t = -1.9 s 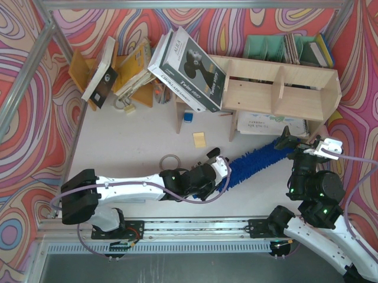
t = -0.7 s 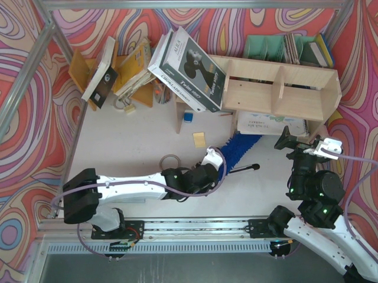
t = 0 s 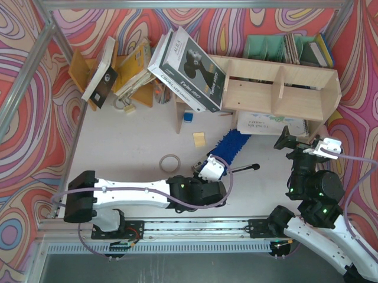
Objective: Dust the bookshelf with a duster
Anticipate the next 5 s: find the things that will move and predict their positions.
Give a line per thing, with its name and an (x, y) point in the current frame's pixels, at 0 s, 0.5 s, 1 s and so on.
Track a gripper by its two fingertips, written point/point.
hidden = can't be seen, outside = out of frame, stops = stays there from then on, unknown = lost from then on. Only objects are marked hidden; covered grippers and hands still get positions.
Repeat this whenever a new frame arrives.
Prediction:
blue microfiber duster: (227, 153) (229, 152) (231, 153) (252, 160) (260, 159) (262, 158) (260, 156) (262, 155) (259, 156) (254, 159) (254, 161)
robot's left gripper: (198, 186)/(203, 189) (204, 188)/(209, 191) (204, 189)/(209, 193) (219, 187)/(224, 192) (232, 182)/(236, 186) (231, 182)/(234, 186) (231, 179)/(235, 183) (233, 176)/(237, 181) (232, 178)/(236, 182) (226, 182)/(229, 187) (222, 185)/(226, 190)

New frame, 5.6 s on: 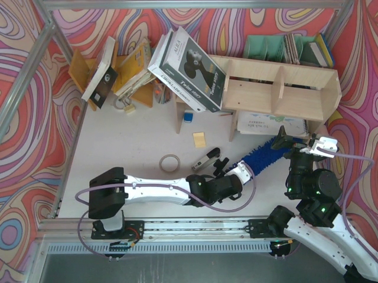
blue microfiber duster: (254, 163) (237, 155) (228, 153) (228, 153) (229, 153) (230, 153) (231, 153) (233, 155) (234, 163) (227, 166) (209, 160)
robot's left gripper: (222, 184)/(225, 188) (207, 180)/(212, 184) (198, 185)/(203, 189) (196, 189)/(200, 193) (195, 184)/(200, 187) (198, 188)/(203, 192) (198, 182)/(202, 186) (198, 188)/(202, 192) (194, 189)/(198, 194) (187, 190)/(190, 196) (167, 188)/(172, 192)

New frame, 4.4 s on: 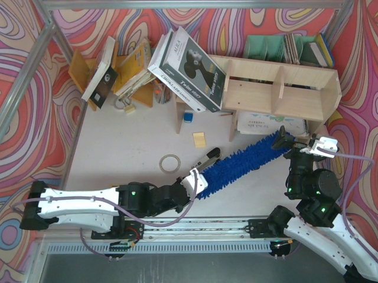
blue microfiber duster: (231, 169) (213, 160) (197, 159) (189, 154) (180, 150) (184, 144) (192, 137) (200, 131) (185, 126) (180, 124) (203, 129)
robot's left gripper: (190, 191)/(193, 196) (172, 188)/(176, 193) (160, 190)/(165, 194) (152, 189)/(156, 194) (144, 184)/(149, 188) (171, 174)/(177, 177) (188, 161)/(194, 163) (188, 156)/(194, 158) (175, 155)/(181, 156) (169, 155)/(175, 156) (188, 160)/(193, 162)
robot's right gripper: (284, 126)/(312, 132) (284, 126)/(312, 132) (284, 126)/(312, 132) (284, 126)/(312, 132) (284, 126)/(312, 132) (283, 127)/(311, 133) (286, 118)/(314, 126) (278, 123)/(306, 129) (275, 122)/(303, 127) stops

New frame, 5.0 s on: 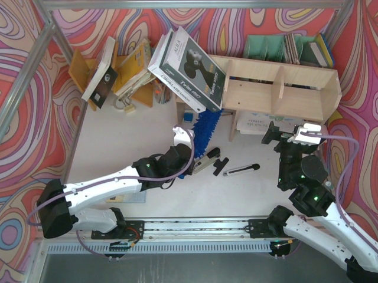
blue microfiber duster: (204, 129) (210, 130) (195, 131) (198, 131) (199, 131) (194, 131) (187, 132) (198, 131) (211, 130) (196, 131) (178, 131)
robot's left gripper: (189, 160)/(194, 162) (197, 161)/(203, 163) (183, 159)/(188, 160) (181, 159)/(186, 161) (200, 159)/(205, 161) (191, 159)/(197, 161) (171, 159)/(177, 161) (187, 159)/(193, 161) (199, 159)/(204, 161) (185, 160)/(191, 162) (161, 160)/(167, 161)

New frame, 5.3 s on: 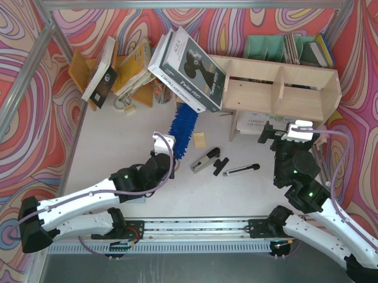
blue microfiber duster: (181, 131) (214, 129) (208, 130) (190, 131) (173, 131) (176, 138) (178, 138) (177, 131) (179, 137) (181, 136) (183, 127)
robot's left gripper: (170, 160)/(175, 161) (200, 158)/(206, 161) (199, 156)/(204, 158) (178, 160)/(183, 162) (161, 160)/(167, 162) (166, 168)/(171, 169) (167, 173)/(173, 174) (166, 156)/(172, 157) (169, 171)/(175, 171) (173, 171)/(178, 170) (176, 156)/(181, 156)

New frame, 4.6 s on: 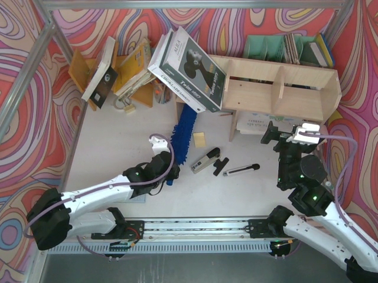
blue microfiber duster: (182, 136) (184, 123) (203, 126) (214, 128) (222, 131) (223, 130) (224, 131) (223, 127) (223, 129) (221, 125) (222, 123)
robot's left gripper: (174, 168)/(179, 168) (178, 154)/(184, 153) (195, 155)/(201, 155) (208, 157)/(214, 158) (213, 163)/(219, 164) (215, 163)/(220, 163) (216, 166)/(221, 166) (214, 160)/(219, 160) (214, 161)/(219, 161) (212, 162)/(217, 163) (212, 153)/(218, 153)

